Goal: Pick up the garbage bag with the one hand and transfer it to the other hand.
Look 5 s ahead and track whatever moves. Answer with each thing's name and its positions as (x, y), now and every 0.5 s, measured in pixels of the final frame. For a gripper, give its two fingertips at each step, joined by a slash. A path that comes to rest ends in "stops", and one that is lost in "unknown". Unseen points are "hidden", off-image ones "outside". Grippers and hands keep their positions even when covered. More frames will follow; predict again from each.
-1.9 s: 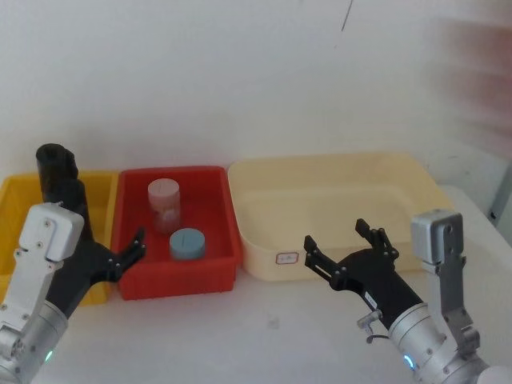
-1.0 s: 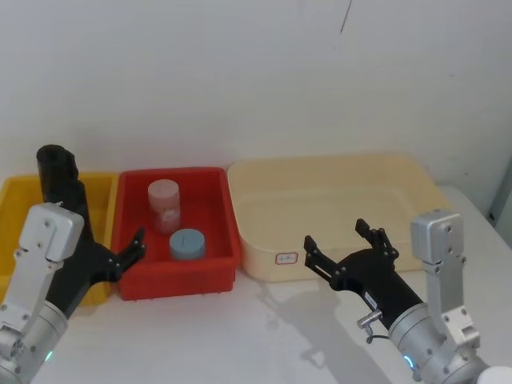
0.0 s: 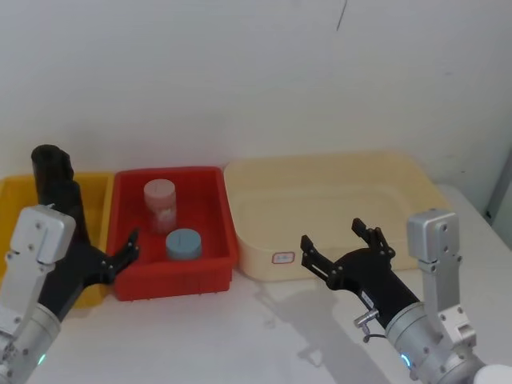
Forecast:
black garbage bag roll: (69, 226) (69, 226) (69, 226) (69, 226) (69, 226) (69, 226) (69, 225) (70, 225) (71, 225) (72, 224) (79, 208)
left gripper: (76, 216)/(136, 231) (50, 223)/(109, 242) (25, 229)/(82, 252) (13, 226)/(68, 246) (20, 213)/(73, 234) (34, 208)/(84, 221) (39, 210)/(81, 222) (45, 212)/(79, 223) (48, 213)/(76, 223) (51, 212)/(77, 221) (54, 193)/(80, 203)

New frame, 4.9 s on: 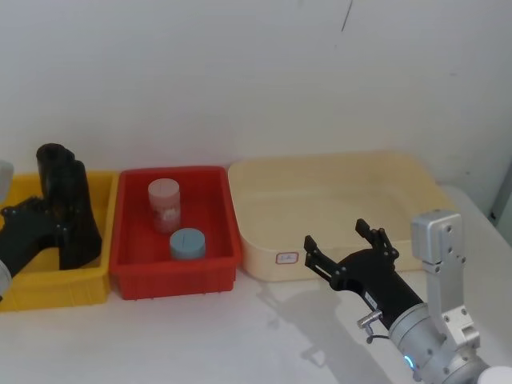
black garbage bag roll: (75, 214) (95, 184) (128, 154) (181, 133) (222, 127) (248, 131) (262, 138) (265, 141) (265, 144) (276, 161) (291, 181)
left gripper: (50, 199)/(77, 208) (72, 167)/(95, 181) (107, 136)/(127, 152) (160, 114)/(177, 130) (201, 107)/(216, 123) (228, 112)/(242, 128) (244, 118)/(255, 135) (250, 117)/(261, 137) (255, 114)/(266, 139) (220, 117)/(241, 139) (175, 121)/(208, 138)
right gripper: (309, 239)/(360, 222) (309, 239)/(360, 222) (301, 233)/(351, 215) (279, 218)/(328, 198) (259, 201)/(306, 183) (245, 187)/(291, 169) (235, 167)/(280, 153) (237, 160)/(275, 149) (242, 157)/(270, 147) (256, 153)/(285, 144) (271, 149)/(304, 142)

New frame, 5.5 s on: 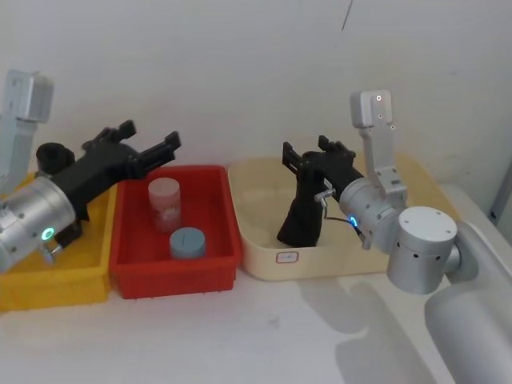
left gripper: (130, 125)/(175, 138) (112, 134)/(158, 145) (94, 144)/(141, 152) (83, 150)/(130, 156) (78, 150)/(126, 157) stops
right gripper: (286, 146)/(322, 139) (278, 146)/(318, 136) (270, 146)/(314, 133) (250, 157)/(296, 138) (223, 177)/(270, 153) (199, 191)/(243, 165) (175, 213)/(217, 184) (165, 235)/(205, 204) (160, 248)/(199, 216) (161, 250)/(199, 220) (167, 248)/(200, 222)

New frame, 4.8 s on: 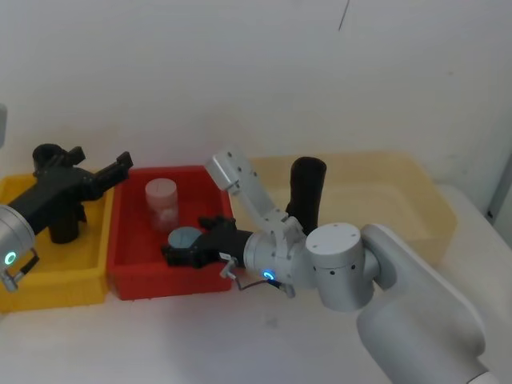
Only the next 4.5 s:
jar with blue lid: (187, 254) (191, 252) (194, 229) (216, 212) (242, 198) (271, 201) (295, 213) (300, 211) (304, 210) (306, 209)
right gripper: (165, 250)/(202, 221) (170, 246)/(198, 225) (174, 220)/(201, 203) (196, 181)/(227, 166) (221, 141)/(258, 127) (232, 127)/(275, 113) (231, 135)/(279, 119) (224, 164)/(271, 144) (216, 193)/(262, 169) (212, 210)/(257, 184)

